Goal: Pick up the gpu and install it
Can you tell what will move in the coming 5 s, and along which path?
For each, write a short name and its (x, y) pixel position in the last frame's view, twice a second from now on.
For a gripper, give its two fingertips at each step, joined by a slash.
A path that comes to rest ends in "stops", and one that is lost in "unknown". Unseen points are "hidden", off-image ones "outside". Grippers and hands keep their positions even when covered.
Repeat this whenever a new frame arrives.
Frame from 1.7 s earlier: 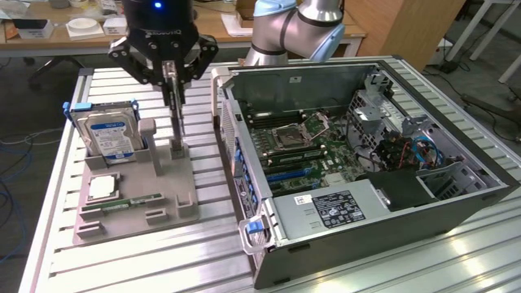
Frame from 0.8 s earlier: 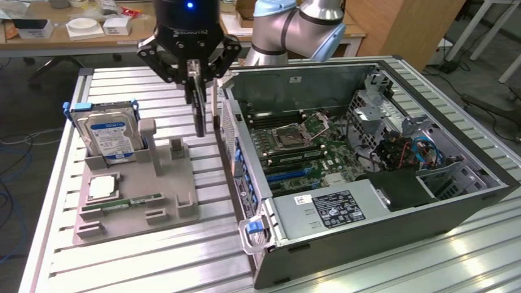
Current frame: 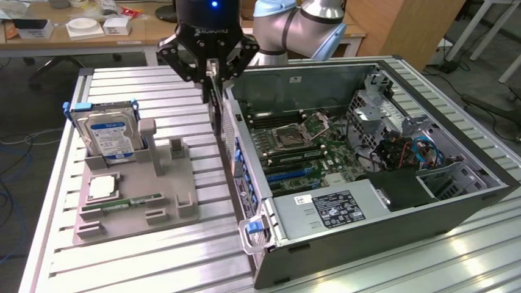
graphics card: (216, 101) (225, 100) (233, 100) (243, 99) (256, 98) (262, 97) (271, 96) (283, 95) (296, 93) (307, 92) (318, 91)
gripper: (217, 99)/(206, 100) (225, 98)/(214, 99) (234, 97)/(223, 98) (241, 97)/(231, 98) (254, 96)/(244, 97) (260, 95)/(251, 96) (268, 94)/(259, 95) (281, 93)/(272, 93) (293, 92)/(284, 93) (305, 91)/(296, 92) (317, 90)/(308, 91)

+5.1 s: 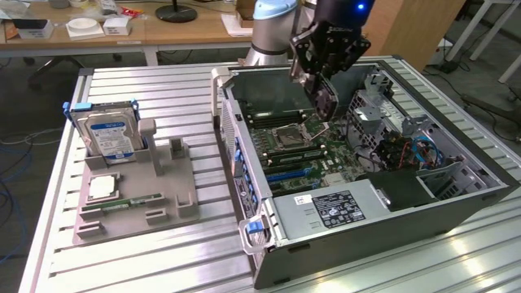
graphics card: (320, 90) (329, 89) (338, 89) (346, 88) (348, 88) (351, 88) (354, 88) stops
gripper: (319, 90)/(311, 90) (330, 90)/(322, 90) (340, 90)/(332, 90) (351, 90)/(343, 90) (360, 90)/(352, 90) stops

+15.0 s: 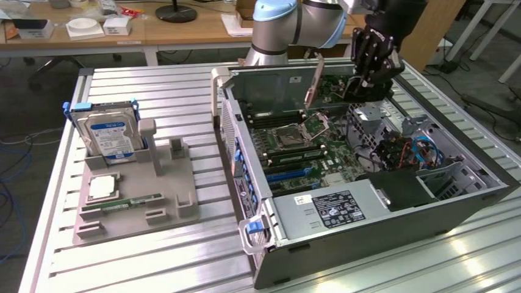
graphics card: (349, 87) (348, 88) (347, 89) (346, 89) (345, 90) (344, 91) (343, 91) stops

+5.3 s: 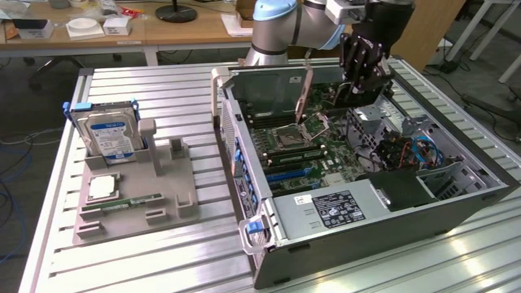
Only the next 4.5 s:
graphics card: (339, 94) (338, 96) (335, 99) (333, 101) (331, 102) (330, 103) (329, 105) (328, 106) stops
gripper: (345, 94)/(349, 100) (343, 98)/(347, 104) (341, 100)/(345, 106) (337, 101)/(341, 107) (335, 102)/(339, 108) (335, 103)/(339, 109) (334, 105)/(338, 111) (332, 106)/(336, 112) stops

